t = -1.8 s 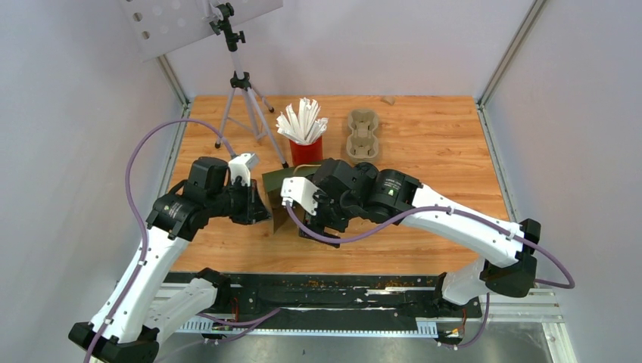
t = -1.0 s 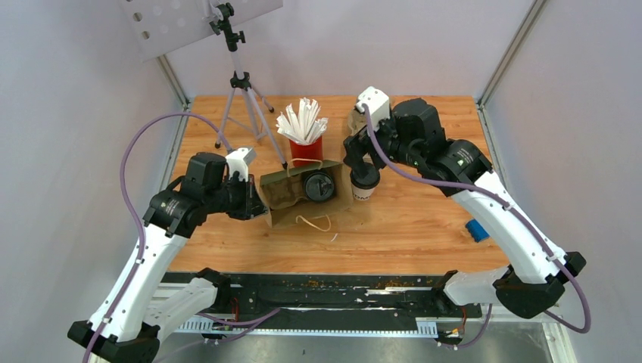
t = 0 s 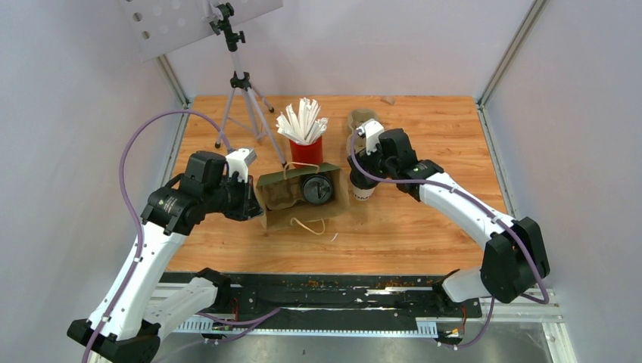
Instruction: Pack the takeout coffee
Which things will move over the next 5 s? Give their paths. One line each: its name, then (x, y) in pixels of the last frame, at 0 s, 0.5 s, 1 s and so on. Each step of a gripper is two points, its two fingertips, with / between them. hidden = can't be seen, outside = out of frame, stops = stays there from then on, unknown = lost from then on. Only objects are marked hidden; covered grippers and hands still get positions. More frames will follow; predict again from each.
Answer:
coffee cup with black lid: (364, 183) (363, 183) (360, 182) (359, 181) (359, 180) (358, 180) (358, 180) (363, 173) (358, 166) (338, 176) (316, 193)
robot's right gripper: (355, 175)/(379, 160) (355, 181)/(378, 166) (354, 183)/(377, 169) (353, 181)/(375, 167) (350, 177)/(371, 164) (349, 176)/(369, 163) (350, 176)/(369, 163) (353, 178)/(372, 165) (367, 151)/(390, 134) (345, 185)/(362, 156) (318, 209)/(326, 178)

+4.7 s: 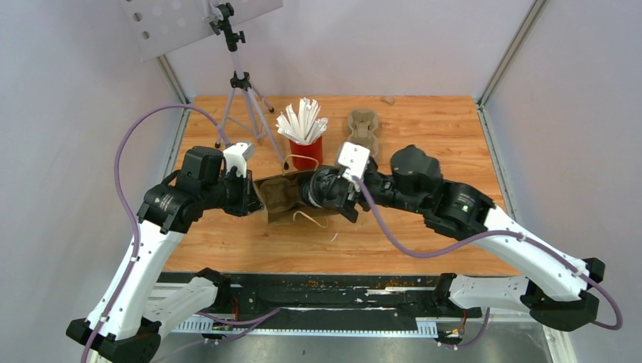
coffee cup with black lid: (322, 188) (311, 197) (299, 198) (290, 198) (284, 198) (281, 197) (280, 197) (280, 197) hidden hidden hidden
robot's right gripper: (325, 201)/(337, 170) (314, 214)/(319, 183) (306, 223)/(308, 191) (293, 216)/(291, 186) (290, 217)/(285, 188) (285, 217)/(280, 190) (283, 216)/(278, 190) (281, 215)/(275, 189) (284, 206)/(277, 182) (280, 210)/(272, 186) (280, 211)/(270, 189)

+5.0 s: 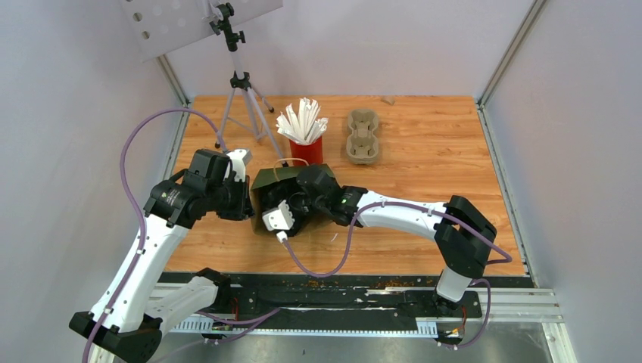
robot's right gripper: (281, 212)/(271, 189) (282, 211)/(272, 189) (281, 210)/(271, 188) (280, 209)/(270, 187) (279, 208)/(270, 186) (279, 209)/(270, 185) (280, 210)/(269, 184) (281, 211)/(270, 183) (282, 210)/(272, 185) (286, 206)/(278, 179) (295, 205)/(289, 178)

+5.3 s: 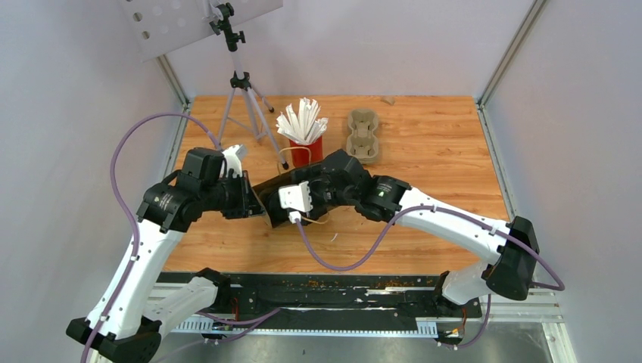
green paper bag: (297, 195) (295, 196) (294, 198) (293, 197) (292, 195) (291, 192) (286, 186) (283, 182) stops
coffee cup with black lid: hidden hidden (307, 195) (306, 192) (305, 189) (304, 185) (296, 181) (290, 178) stops
robot's left gripper: (264, 211)/(264, 211) (266, 209)/(266, 209) (265, 204)/(265, 204) (263, 202)/(263, 202) (262, 200)/(262, 200) (260, 198)/(260, 198) (257, 197)/(257, 197) (245, 188)/(255, 186) (225, 175)/(247, 174) (219, 173)/(243, 173) (218, 173)/(242, 173)
robot's right gripper: (299, 203)/(295, 177) (300, 192)/(299, 166) (295, 187)/(295, 161) (298, 176)/(300, 153) (305, 168)/(308, 147) (303, 154)/(307, 134) (312, 134)/(320, 115) (320, 98)/(339, 86) (313, 105)/(324, 99) (312, 116)/(322, 111) (313, 123)/(320, 119)

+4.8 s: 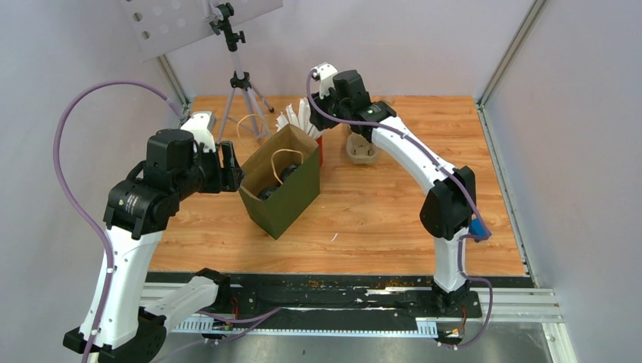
white wrapped straw: (314, 136) (314, 136) (314, 136) (314, 136) (314, 136) (315, 133) (317, 129) (356, 92) (333, 118) (300, 143) (280, 160)
robot's right gripper: (312, 120)/(321, 114) (317, 121)/(317, 120) (317, 110)/(320, 108) (316, 114)/(321, 111) (319, 123)/(323, 120) (321, 115)/(323, 115) (326, 103)/(327, 102) (380, 77)/(381, 76) (359, 103)/(360, 103) (328, 117)/(329, 117) (295, 129)/(300, 128)

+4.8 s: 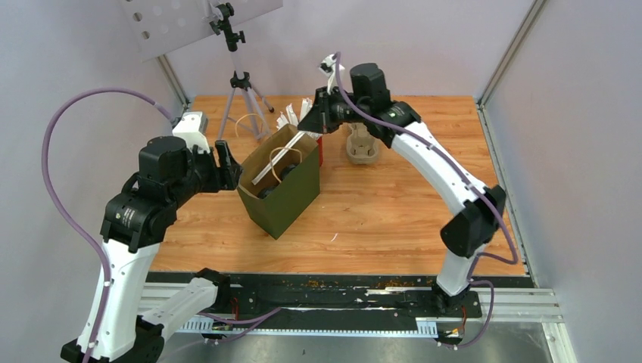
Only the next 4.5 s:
robot's left gripper: (217, 168)/(241, 167) (214, 168)/(239, 168) (212, 176)/(244, 177) (210, 183)/(243, 183) stops
robot's right gripper: (299, 126)/(300, 126) (309, 110)/(317, 107) (312, 95)/(323, 90) (315, 101)/(324, 98) (317, 104)/(322, 102) (318, 101)/(319, 101) (319, 99)/(320, 98) (318, 92)/(319, 91) (319, 95)/(320, 95) (319, 98)/(323, 97)

